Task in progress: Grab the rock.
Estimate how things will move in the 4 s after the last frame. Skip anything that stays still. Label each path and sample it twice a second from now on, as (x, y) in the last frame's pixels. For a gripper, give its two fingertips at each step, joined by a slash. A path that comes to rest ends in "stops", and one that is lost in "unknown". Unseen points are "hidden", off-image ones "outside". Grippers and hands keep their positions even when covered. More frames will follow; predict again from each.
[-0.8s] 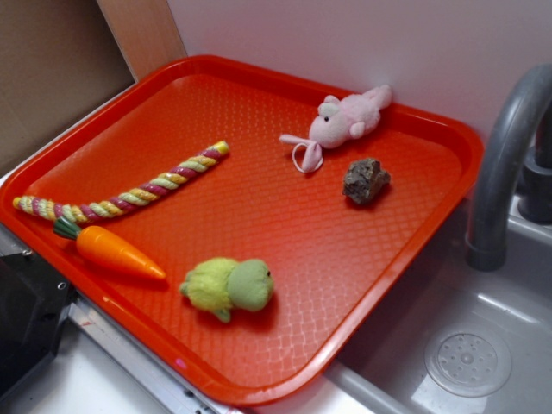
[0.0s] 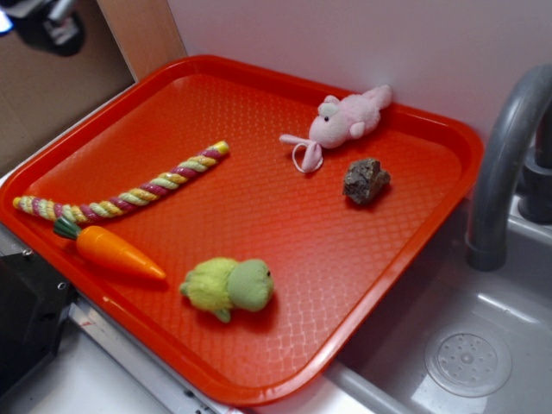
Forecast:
rough gray-brown rock: (365, 180) (365, 180) (365, 180) (365, 180) (365, 180) (367, 180) (357, 182) (328, 167) (272, 118)
robot's right gripper: (20, 21)/(70, 38) (184, 88)/(236, 102) (282, 147)/(335, 167) (339, 176)/(398, 203) (354, 195)/(410, 226) (370, 191)/(426, 219) (371, 190)/(414, 215) (323, 182)/(360, 208) (216, 59)/(258, 74)

